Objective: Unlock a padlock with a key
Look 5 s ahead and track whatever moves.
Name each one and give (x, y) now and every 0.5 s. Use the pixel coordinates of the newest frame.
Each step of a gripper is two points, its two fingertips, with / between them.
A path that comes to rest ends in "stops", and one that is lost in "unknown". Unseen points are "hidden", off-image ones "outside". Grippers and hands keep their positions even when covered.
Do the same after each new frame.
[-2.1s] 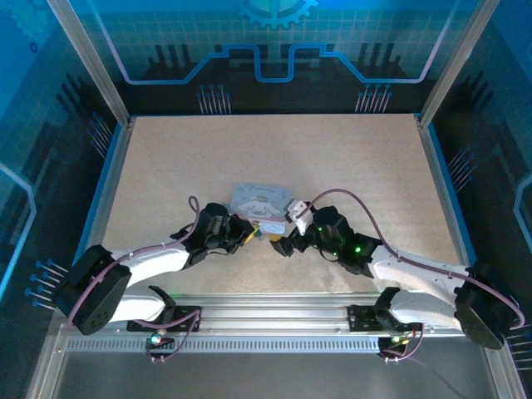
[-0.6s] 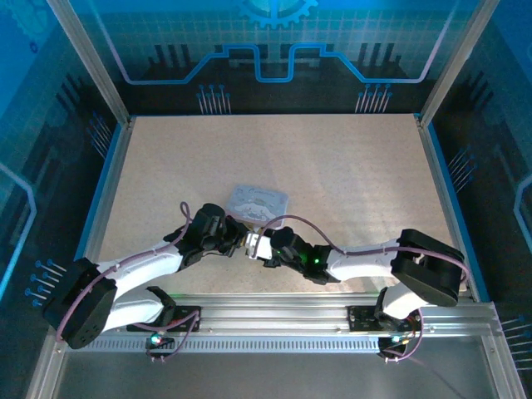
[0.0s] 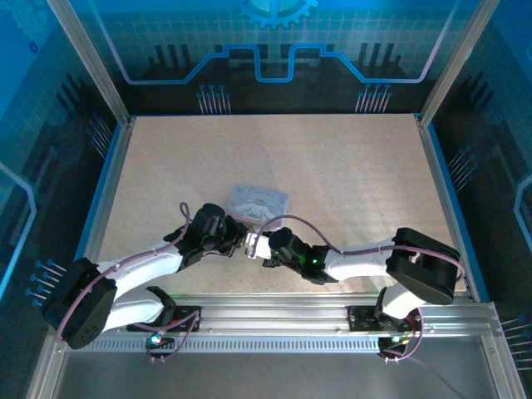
robot's left gripper: (247, 229)/(248, 228) (247, 228)/(247, 228) (246, 228)/(247, 227) (246, 227)/(247, 227) (245, 227)/(246, 226) (244, 229)/(246, 226) (238, 235)/(247, 223) (230, 231)/(243, 218) (228, 230)/(240, 217) (223, 229)/(237, 215) (218, 227)/(233, 212)
robot's right gripper: (259, 237)/(261, 233) (260, 235)/(260, 234) (259, 234)/(260, 234) (259, 234)/(259, 233) (257, 234)/(257, 234) (257, 235)/(257, 235) (260, 237)/(260, 237) (262, 239)/(262, 239) (261, 241)/(261, 241) (263, 243)/(265, 243) (271, 245)/(276, 246)

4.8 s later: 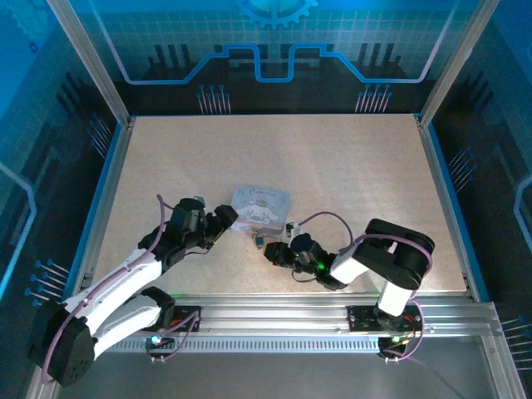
light blue tin box: (260, 211) (260, 211) (257, 211) (253, 209) (250, 209) stops
robot's left gripper: (218, 227)/(232, 212) (212, 226)/(230, 210) (217, 216)/(233, 205) (220, 218)/(232, 210) (217, 227)/(229, 219) (211, 231)/(227, 221) (207, 227)/(222, 216) stops
robot's right gripper: (267, 245)/(270, 246) (273, 238)/(282, 240) (265, 236)/(276, 237) (267, 228)/(279, 230) (266, 217)/(278, 217) (272, 220)/(283, 219) (265, 229)/(275, 228) (263, 232)/(270, 231) (260, 230)/(266, 230) (257, 229)/(262, 229) (258, 229)/(260, 229)

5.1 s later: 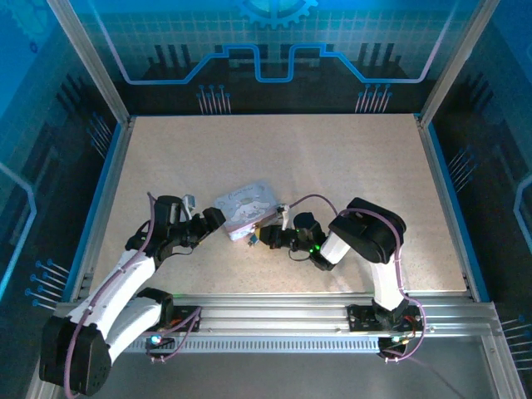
light blue tin box: (248, 210) (250, 210) (252, 209) (254, 208) stops
small blue padlock: (254, 238) (256, 236) (260, 235) (263, 234) (264, 233) (267, 232) (270, 231) (273, 231) (277, 229) (283, 232) (295, 244)
small silver key: (250, 244) (252, 243) (257, 241) (259, 240) (260, 240) (263, 238) (264, 236) (267, 236) (272, 235) (278, 237) (291, 250)
robot's left gripper: (205, 228)/(221, 216) (205, 228)/(221, 216) (205, 228)/(221, 216) (213, 226)/(229, 216) (246, 210)/(263, 203) (246, 211)/(263, 204) (246, 210)/(263, 204) (247, 210)/(264, 203) (247, 210)/(264, 203) (243, 212)/(262, 205) (223, 208)/(245, 200)
robot's right gripper: (258, 229)/(259, 229) (262, 228)/(262, 228) (266, 226)/(266, 226) (269, 225)/(269, 225) (269, 225)/(269, 225) (275, 222)/(275, 223) (277, 223)/(277, 223) (278, 223)/(278, 223) (284, 221)/(284, 221) (290, 225)/(290, 225) (300, 229)/(301, 229)

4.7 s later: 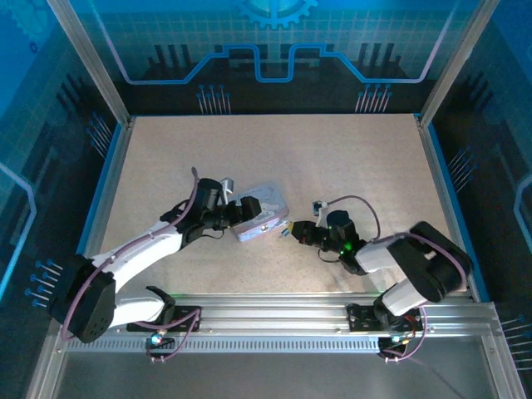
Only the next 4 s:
small blue padlock: (286, 231) (301, 253) (309, 266) stops
small silver key: (281, 236) (298, 259) (308, 273) stops
robot's left gripper: (237, 212)/(257, 204) (219, 212)/(241, 203) (214, 213)/(236, 204) (206, 212)/(228, 201) (178, 203)/(204, 193) (161, 195)/(190, 188) (166, 188)/(195, 186) (171, 182)/(199, 181) (171, 183)/(199, 182)
robot's right gripper: (293, 224)/(293, 224) (306, 240)/(307, 240) (310, 257)/(311, 257) (309, 252)/(314, 252) (337, 218)/(350, 220) (356, 202)/(385, 204) (351, 190)/(379, 189) (346, 187)/(374, 185) (346, 186)/(374, 184)

